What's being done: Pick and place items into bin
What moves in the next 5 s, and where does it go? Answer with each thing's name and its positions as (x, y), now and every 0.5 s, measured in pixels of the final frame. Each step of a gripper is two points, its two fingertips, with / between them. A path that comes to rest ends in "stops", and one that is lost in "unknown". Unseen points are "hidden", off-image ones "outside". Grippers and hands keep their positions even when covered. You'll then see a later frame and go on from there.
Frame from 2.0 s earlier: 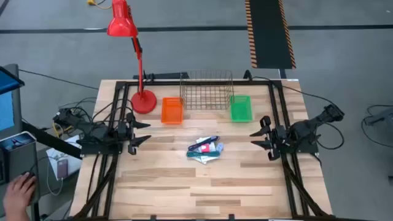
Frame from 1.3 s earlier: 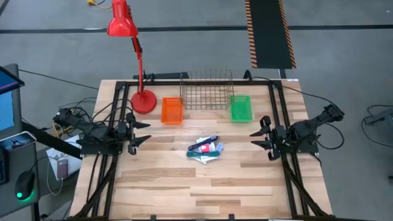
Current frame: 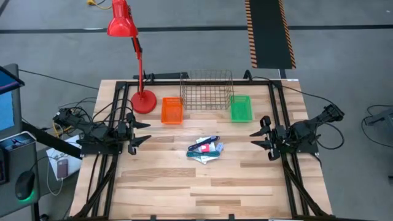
robot's right gripper: (251, 141)/(250, 136) (251, 141)/(250, 136) (251, 141)/(250, 136) (251, 141)/(250, 136) (251, 141)/(250, 136) (251, 141)/(250, 136) (251, 141)/(250, 135) (259, 134)/(258, 128) (256, 118)/(257, 113) (242, 123)/(242, 118) (233, 134)/(233, 128)

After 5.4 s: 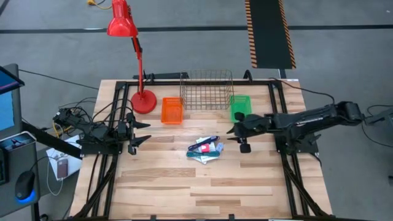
robot's right gripper: (227, 139)/(226, 134) (221, 144)/(220, 140) (220, 146)/(218, 141) (218, 143)/(217, 138) (219, 134)/(219, 129) (218, 128)/(217, 124) (209, 126)/(208, 121) (213, 129)/(212, 125) (213, 138)/(212, 134) stops

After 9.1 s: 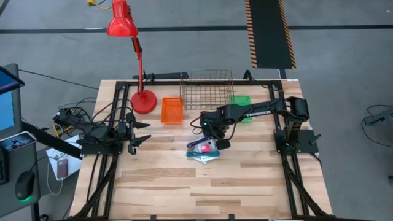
navy coiled cable: (201, 141) (201, 136) (201, 132) (199, 117) (200, 94) (206, 85) (206, 96) (206, 101) stops
robot's right gripper: (213, 137)/(213, 136) (212, 135)/(212, 135) (212, 131)/(212, 131) (212, 114)/(212, 114) (213, 92)/(213, 92) (218, 81)/(218, 80) (216, 82)/(216, 81) (215, 83)/(215, 81) (218, 91)/(218, 90) (208, 110)/(208, 109) (204, 122)/(204, 122)

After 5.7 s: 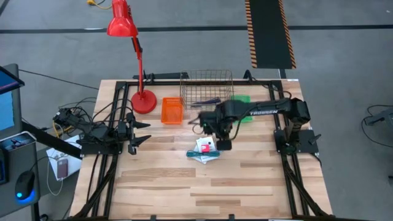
robot's right gripper: (220, 137)/(220, 137) (213, 158)/(213, 158) (211, 166)/(211, 161) (214, 163)/(214, 158) (217, 162)/(217, 157) (215, 159)/(215, 154) stops

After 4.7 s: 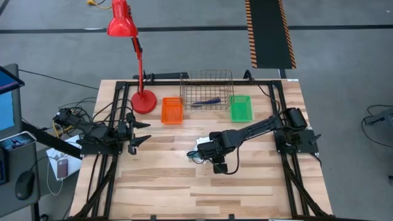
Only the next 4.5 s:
teal coiled cable: (203, 154) (204, 154) (204, 155) (204, 155) (205, 155) (205, 156) (206, 158) (208, 162) stops

